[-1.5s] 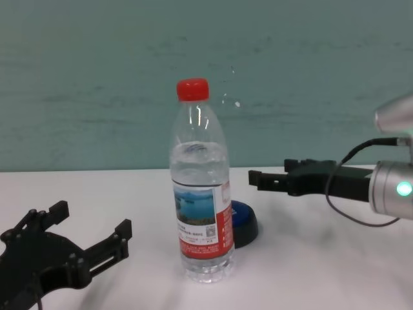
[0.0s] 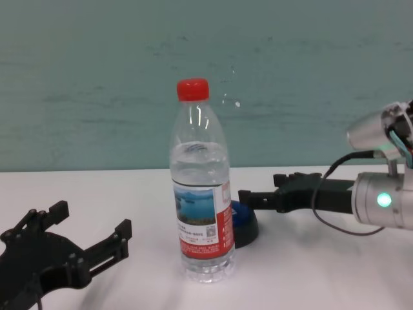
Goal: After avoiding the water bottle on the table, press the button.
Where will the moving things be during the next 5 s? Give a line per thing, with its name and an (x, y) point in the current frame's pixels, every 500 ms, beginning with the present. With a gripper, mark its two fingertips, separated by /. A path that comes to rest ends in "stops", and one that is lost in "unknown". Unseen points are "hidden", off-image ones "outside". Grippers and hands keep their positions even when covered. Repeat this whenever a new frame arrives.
right black gripper: (241, 196)/(276, 180) (230, 191)/(266, 175) (219, 186)/(256, 169) (218, 189)/(255, 173) (219, 195)/(256, 178) (220, 201)/(257, 184) (221, 174)/(257, 157) (234, 164)/(269, 147) (265, 161)/(303, 144) (289, 159)/(332, 141) (312, 159)/(360, 141)

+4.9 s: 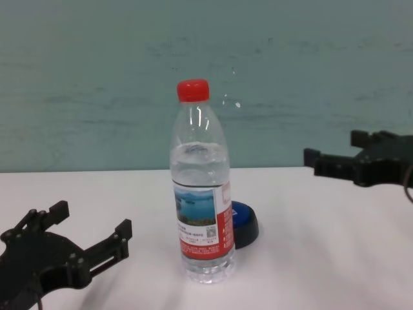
right black gripper: (308, 157)/(354, 138) (330, 167)/(381, 152) (343, 172)/(398, 160) (343, 173)/(399, 159) (345, 179)/(403, 164) (321, 201)/(379, 182) (321, 207)/(380, 190) (321, 205)/(381, 190) (322, 203)/(381, 188) stops

